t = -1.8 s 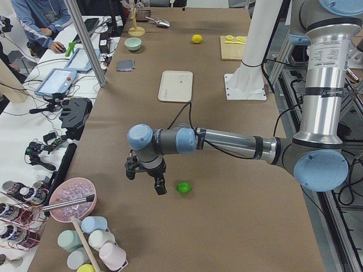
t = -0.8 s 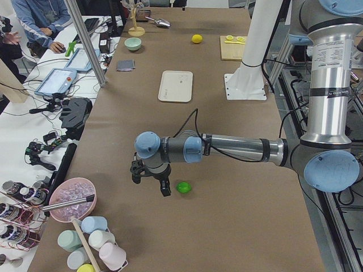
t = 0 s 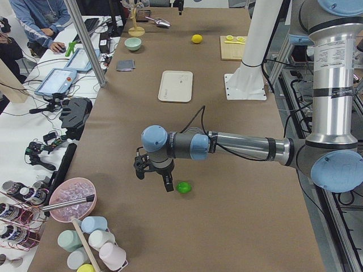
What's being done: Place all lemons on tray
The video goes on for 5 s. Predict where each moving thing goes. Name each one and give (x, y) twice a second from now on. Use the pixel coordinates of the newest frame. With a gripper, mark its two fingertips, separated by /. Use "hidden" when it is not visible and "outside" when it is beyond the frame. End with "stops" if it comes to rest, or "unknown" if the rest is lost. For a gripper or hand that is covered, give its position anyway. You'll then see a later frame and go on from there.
green lime: (183, 188) (183, 188) (183, 188) (183, 188) (183, 188) (183, 185) (182, 182) (174, 171) (159, 153) (148, 135) (153, 122)
yellow lemon: (197, 39) (197, 39) (197, 39) (197, 39) (197, 39) (197, 39) (197, 39) (195, 40) (191, 41) (188, 42) hidden
left gripper: (170, 191)/(169, 185) (175, 192)/(174, 186) (180, 193)/(179, 186) (184, 194)/(183, 187) (185, 195)/(184, 187) (184, 192)/(183, 185) (182, 188)/(182, 181) (173, 176)/(173, 170) (156, 156)/(158, 151) (144, 138)/(147, 133) (150, 124)/(152, 119)
right gripper: (180, 15)/(180, 12) (183, 21)/(183, 19) (185, 28)/(185, 25) (188, 34)/(188, 31) (192, 38)/(192, 34) (195, 40)/(194, 36) (197, 41)/(196, 37) (197, 43)/(196, 39) (194, 44)/(192, 40) (190, 46)/(188, 42) (182, 52)/(181, 48)

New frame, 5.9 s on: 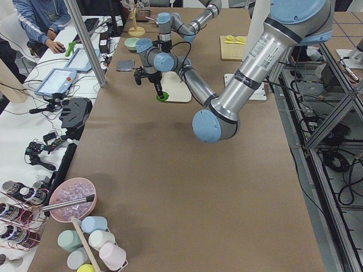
green lime: (162, 96) (165, 91) (168, 86) (171, 86) (173, 89) (174, 91) stops
left gripper: (161, 98)/(162, 94) (165, 93)/(165, 88) (168, 88)/(168, 83) (172, 88)/(171, 84) (172, 92)/(171, 87) (169, 96)/(168, 91) (167, 101)/(166, 96) (167, 133)/(167, 128) (168, 165)/(167, 159) (173, 195)/(172, 188) (190, 219)/(190, 212)
right gripper: (168, 63)/(167, 60) (169, 68)/(168, 64) (170, 72)/(169, 68) (166, 59)/(166, 55) (166, 47)/(166, 43) (169, 37)/(169, 34) (172, 29)/(172, 26) outside outside outside outside

